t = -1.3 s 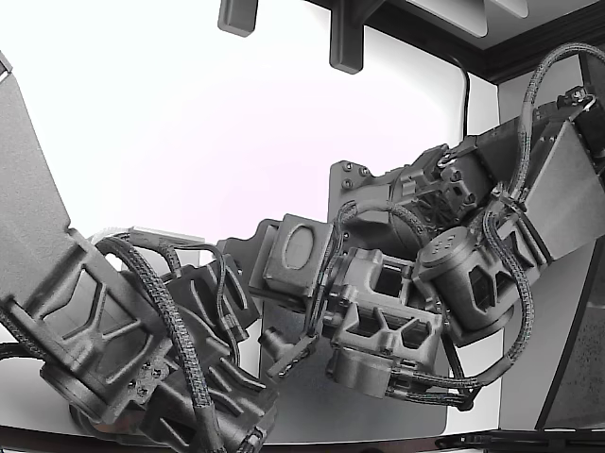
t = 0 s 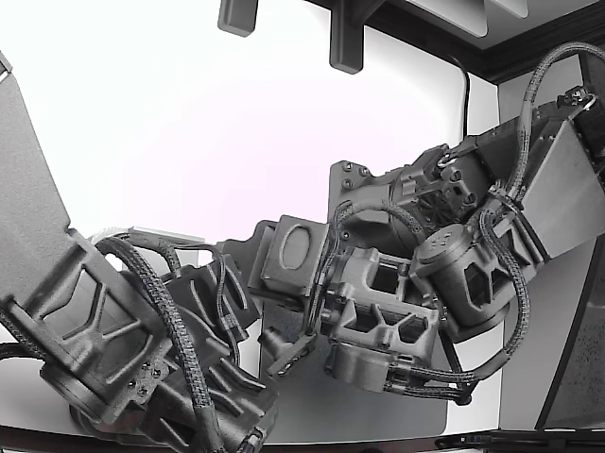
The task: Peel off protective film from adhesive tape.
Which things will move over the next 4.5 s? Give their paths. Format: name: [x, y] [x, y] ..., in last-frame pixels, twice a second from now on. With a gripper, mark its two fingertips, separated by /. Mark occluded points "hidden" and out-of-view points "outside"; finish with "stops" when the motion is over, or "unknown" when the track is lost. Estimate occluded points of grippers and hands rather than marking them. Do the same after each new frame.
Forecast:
small translucent protective film: hidden hidden hidden hidden hidden hidden hidden [285, 228] [297, 207] [287, 176]
right gripper: [213, 250]/[214, 256] [213, 248]/[214, 254] [213, 247]/[214, 253] [213, 246]/[214, 253] [217, 248]/[218, 254] [230, 238]/[230, 246] [257, 215]/[257, 229] [282, 210]/[284, 222] [297, 171]/[294, 205] [291, 131]/[285, 176]

